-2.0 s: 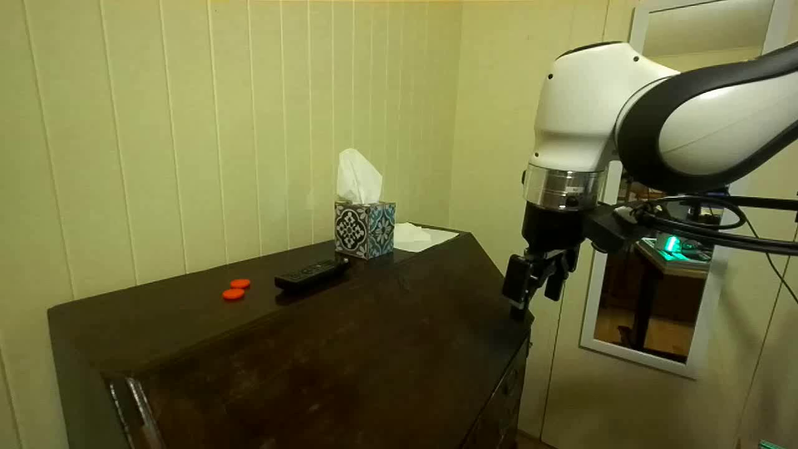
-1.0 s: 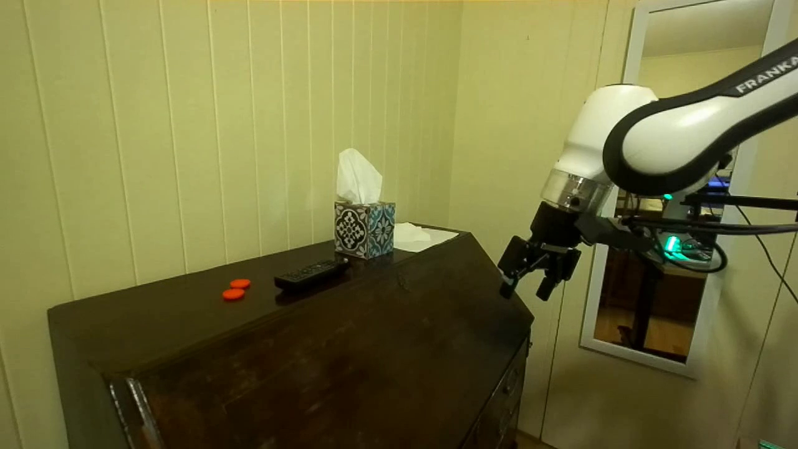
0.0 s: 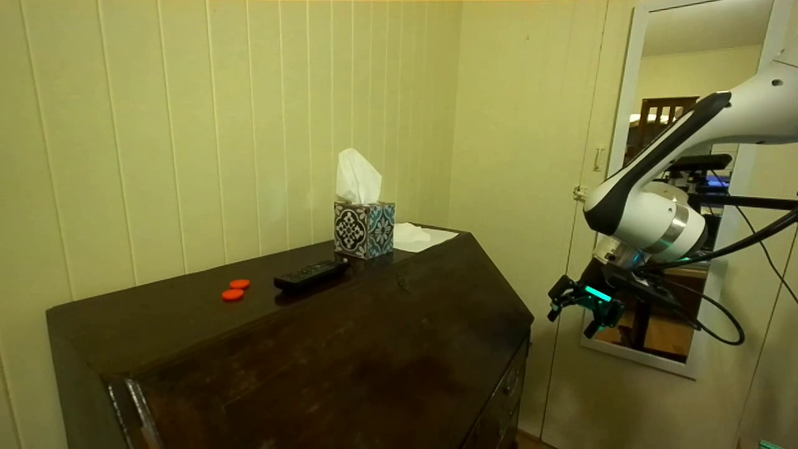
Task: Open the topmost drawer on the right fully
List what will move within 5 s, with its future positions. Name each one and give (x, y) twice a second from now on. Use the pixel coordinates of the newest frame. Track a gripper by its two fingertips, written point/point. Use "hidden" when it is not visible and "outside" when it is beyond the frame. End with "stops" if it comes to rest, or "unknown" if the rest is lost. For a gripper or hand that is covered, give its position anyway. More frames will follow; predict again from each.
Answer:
gripper: (586, 335)/(552, 320) (582, 334)/(549, 319) (593, 343)/(561, 325) (573, 367)/(543, 350) (570, 392)/(539, 376) (568, 393)/(537, 377) (562, 396)/(531, 379) (554, 399)/(524, 382) (548, 403)/(520, 388) stops

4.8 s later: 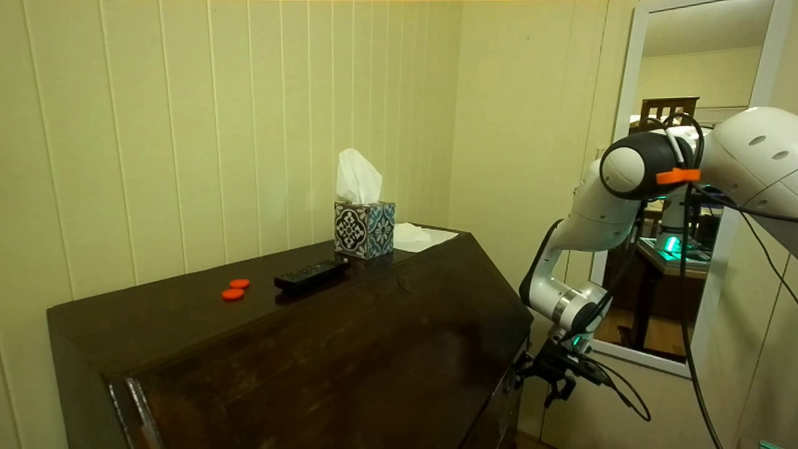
gripper: (546, 405)/(519, 390) (542, 406)/(517, 390) (537, 409)/(520, 398) (540, 412)/(518, 399) (535, 404)/(516, 386) (529, 401)/(515, 383) (522, 403)/(513, 391) (520, 402)/(518, 399) (530, 407)/(529, 407) (568, 436)/(567, 435) (562, 421)/(557, 415)

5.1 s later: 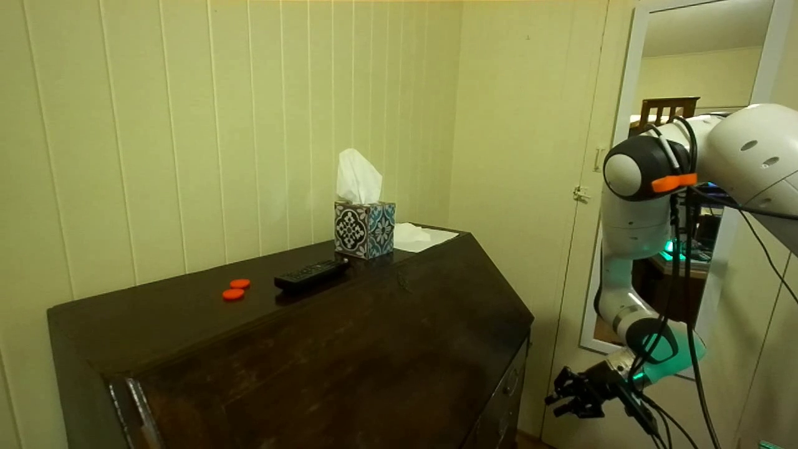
gripper: (557, 415)/(549, 405) (551, 412)/(536, 392) (551, 412)/(532, 386) (545, 410)/(533, 384) (540, 410)/(533, 386) (529, 407)/(523, 386) (518, 400)/(515, 387) (516, 399)/(514, 391) (515, 395)/(515, 394) (517, 396)/(517, 394) (532, 389)/(532, 388)

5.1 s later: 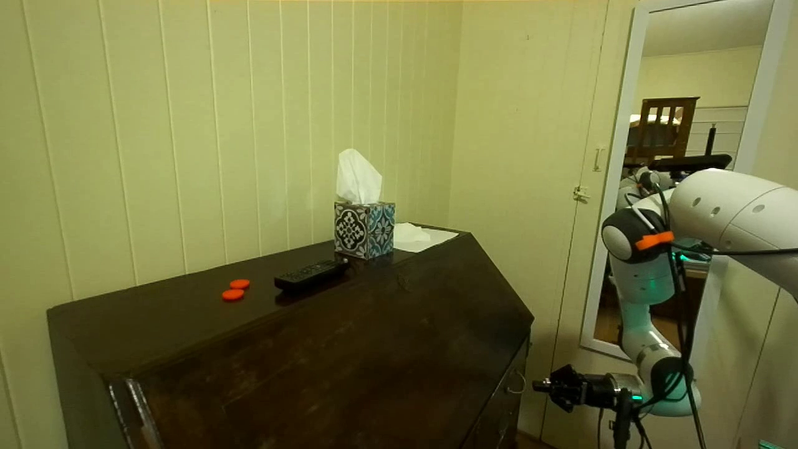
gripper: (535, 389)/(535, 387) (541, 390)/(541, 388) (550, 403)/(550, 388) (551, 403)/(550, 374) (533, 393)/(532, 368) (521, 389)/(521, 378) (521, 386)/(521, 384) (523, 388)/(523, 386) (527, 391)/(527, 389) (535, 394)/(534, 392) (536, 394)/(536, 392)

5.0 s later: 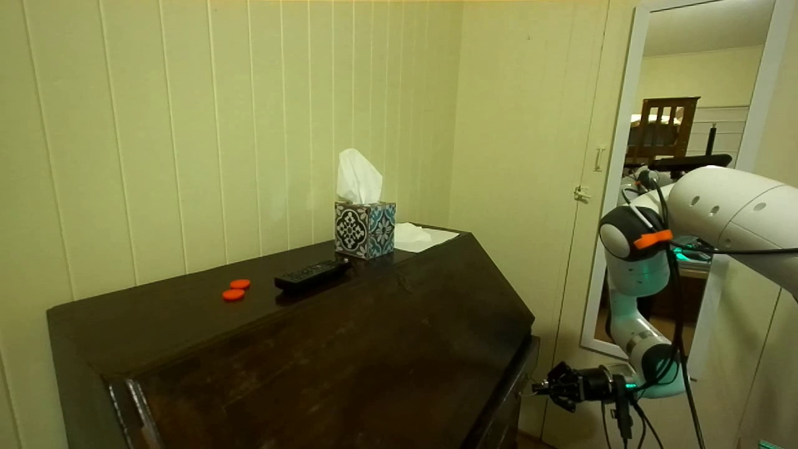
gripper: (536, 394)/(536, 392) (535, 393)/(535, 391) (536, 393)/(535, 391) (542, 396)/(542, 394) (544, 396)/(543, 394) (545, 396)/(545, 394) (630, 446)/(629, 444) outside (607, 441)/(600, 417) (576, 406)/(576, 373) (556, 393)/(558, 375)

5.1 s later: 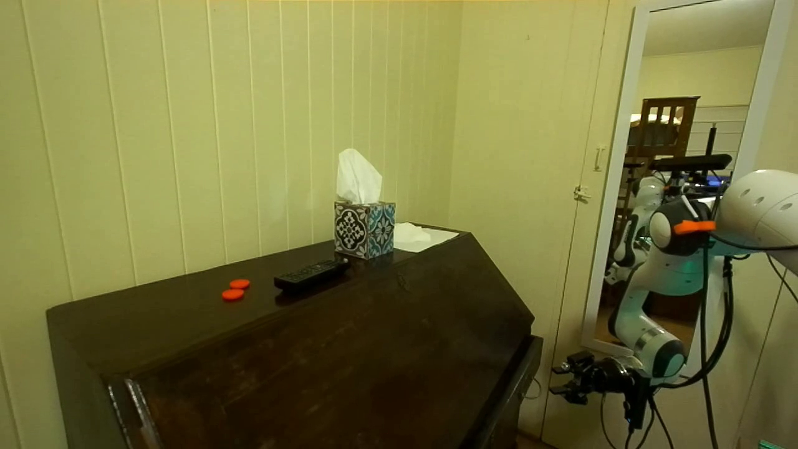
gripper: (555, 394)/(557, 375) (554, 403)/(555, 385) (544, 400)/(545, 386) (537, 402)/(537, 390) (537, 399)/(537, 397) (541, 398)/(541, 396) (544, 400)/(544, 398) (544, 401)/(544, 399) (548, 402)/(547, 400) (548, 402)/(548, 400) (562, 410)/(561, 408)

